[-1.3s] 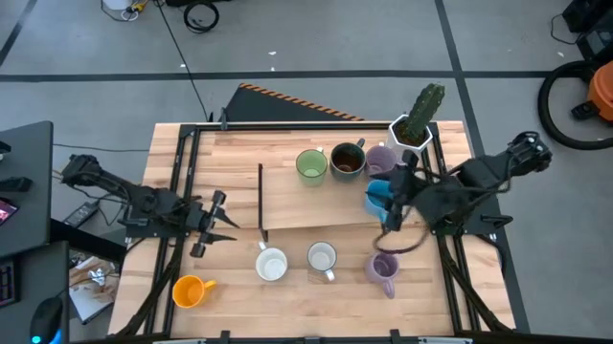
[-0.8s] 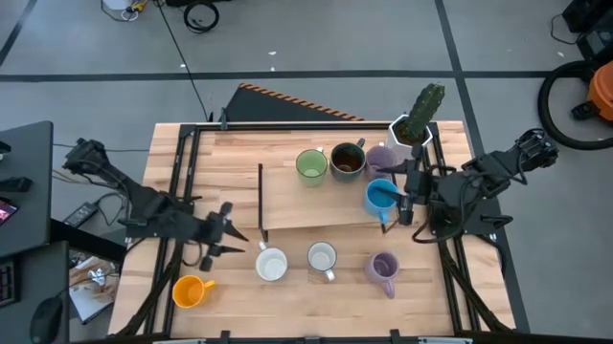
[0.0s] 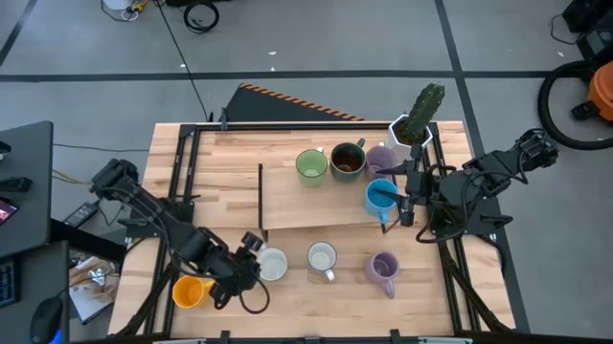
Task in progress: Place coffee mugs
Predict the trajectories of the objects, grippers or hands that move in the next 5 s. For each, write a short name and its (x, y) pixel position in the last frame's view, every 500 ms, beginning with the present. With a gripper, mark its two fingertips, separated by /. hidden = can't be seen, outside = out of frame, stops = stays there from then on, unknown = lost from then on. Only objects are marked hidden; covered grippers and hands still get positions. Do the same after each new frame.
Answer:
teal mug with white interior: (272, 263) (271, 263) (270, 264) (269, 266) (271, 275) (274, 253) (280, 209) (280, 183) (276, 171) (273, 167) (274, 166)
robot's left gripper: (257, 268)/(252, 277) (262, 270)/(255, 277) (264, 272)/(257, 278) (258, 285)/(257, 285) (255, 281)/(253, 281) (266, 270)/(264, 271) (268, 224)/(267, 225) (269, 193)/(268, 194) (263, 183)/(262, 184) (263, 176)/(261, 177) (264, 172)/(263, 173)

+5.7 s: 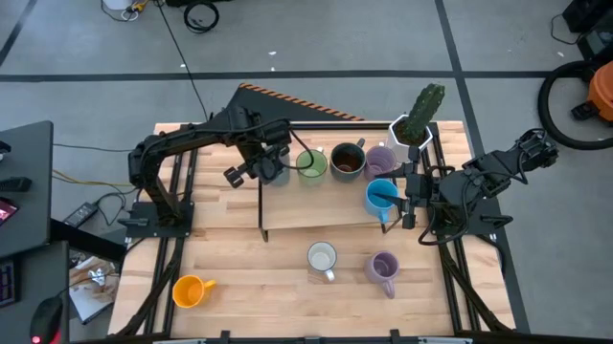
robot's left gripper: (266, 176)/(264, 177) (269, 174)/(264, 178) (271, 171)/(263, 178) (273, 161)/(267, 172) (260, 194)/(259, 207) (257, 214)/(256, 225) (256, 212)/(256, 223) (245, 213)/(245, 223) (248, 227)/(247, 238) (242, 226)/(241, 236) (242, 226)/(241, 236)
robot's right gripper: (373, 193)/(374, 177) (373, 193)/(374, 177) (373, 193)/(374, 177) (372, 193)/(374, 177) (369, 197)/(371, 182) (344, 225)/(345, 210) (324, 245)/(326, 231) (325, 270)/(332, 259) (330, 285)/(339, 278) (328, 280)/(337, 274) (324, 278)/(332, 272)

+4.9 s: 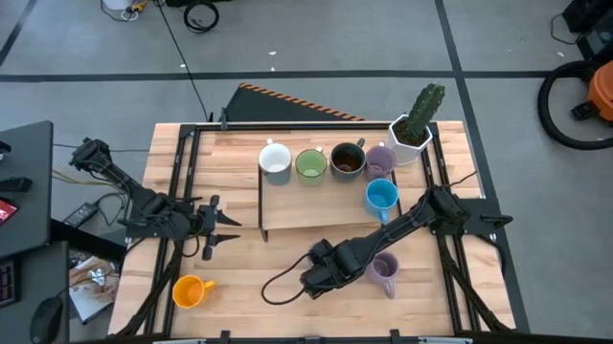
white mug with dark rim: (322, 259) (314, 259) (305, 259) (302, 251) (317, 221) hidden hidden (311, 198) stops
robot's left gripper: (242, 226)/(241, 236) (242, 226)/(241, 236) (242, 225)/(241, 235) (241, 225)/(240, 235) (241, 225)/(240, 235) (241, 226)/(240, 236) (241, 227)/(240, 237) (234, 224)/(232, 235) (251, 214)/(251, 225) (275, 200)/(277, 211) (285, 192)/(288, 202)
robot's right gripper: (326, 278)/(334, 272) (323, 276)/(329, 272) (318, 278)/(321, 276) (308, 276)/(311, 273) (323, 236)/(327, 234) (321, 220)/(324, 218) (319, 217)/(324, 213) (316, 212)/(328, 204) (319, 213)/(330, 202) (325, 218)/(332, 210) (330, 212)/(335, 206)

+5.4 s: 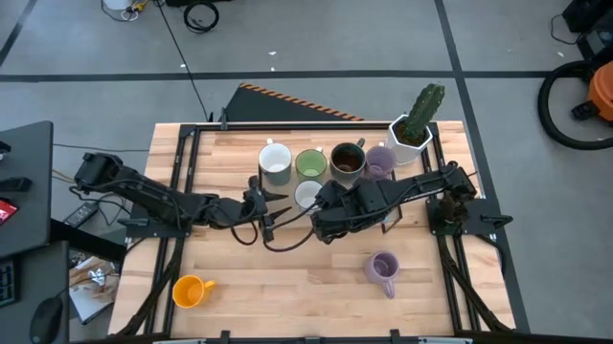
robot's left gripper: (289, 196)/(292, 206) (293, 198)/(296, 209) (295, 204)/(297, 214) (292, 202)/(294, 213) (277, 213)/(278, 224) (270, 215)/(270, 226) stops
robot's right gripper: (331, 211)/(337, 206) (330, 218)/(336, 213) (316, 224)/(321, 219) (315, 216)/(320, 211) (299, 213)/(302, 207) (302, 215)/(304, 205) (304, 215)/(308, 198) (309, 212)/(313, 199) (319, 211)/(323, 201) (326, 212)/(330, 203) (326, 212)/(331, 203)

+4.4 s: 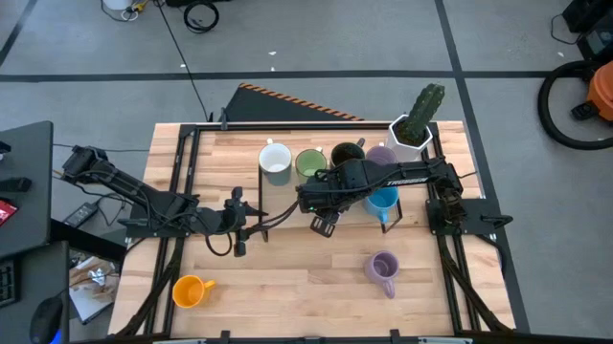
robot's left gripper: (269, 215)/(270, 226) (269, 216)/(270, 226) (269, 217)/(270, 228) (269, 217)/(270, 228) (269, 217)/(269, 228) (268, 218)/(269, 228) (268, 220)/(268, 230) (268, 220)/(268, 230) (268, 220)/(268, 230) (280, 214)/(280, 225) (299, 202)/(301, 213)
robot's right gripper: (326, 211)/(330, 202) (326, 213)/(331, 204) (326, 211)/(331, 202) (326, 212)/(331, 203) (327, 211)/(332, 202) (328, 209)/(332, 200) (334, 206)/(338, 197) (354, 183)/(359, 174) (348, 198)/(351, 191) (334, 202)/(337, 194) (335, 205)/(338, 197)

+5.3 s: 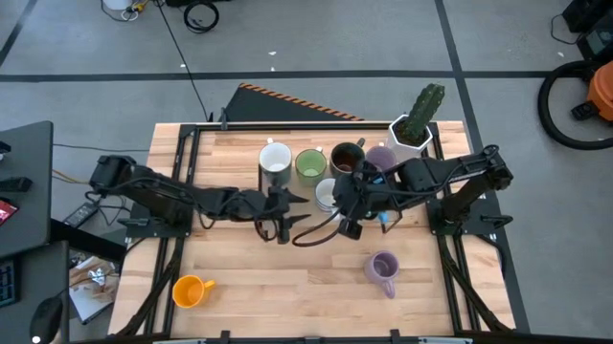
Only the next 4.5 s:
white mug with dark rim: (331, 197) (334, 196) (339, 195) stops
robot's left gripper: (309, 201)/(310, 214) (318, 200)/(321, 217) (321, 199)/(324, 216) (327, 200)/(330, 217) (322, 199)/(325, 216) (293, 200)/(292, 213) (256, 252)/(250, 264) (230, 283)/(227, 295) (219, 288)/(222, 298) (195, 302)/(203, 311)
robot's right gripper: (334, 204)/(336, 196) (334, 205)/(336, 197) (331, 205)/(334, 197) (334, 205)/(337, 198) (338, 210)/(341, 202) (348, 229)/(350, 220) (344, 263)/(344, 252) (339, 279)/(339, 269) (342, 287)/(341, 277) (343, 300)/(342, 291)

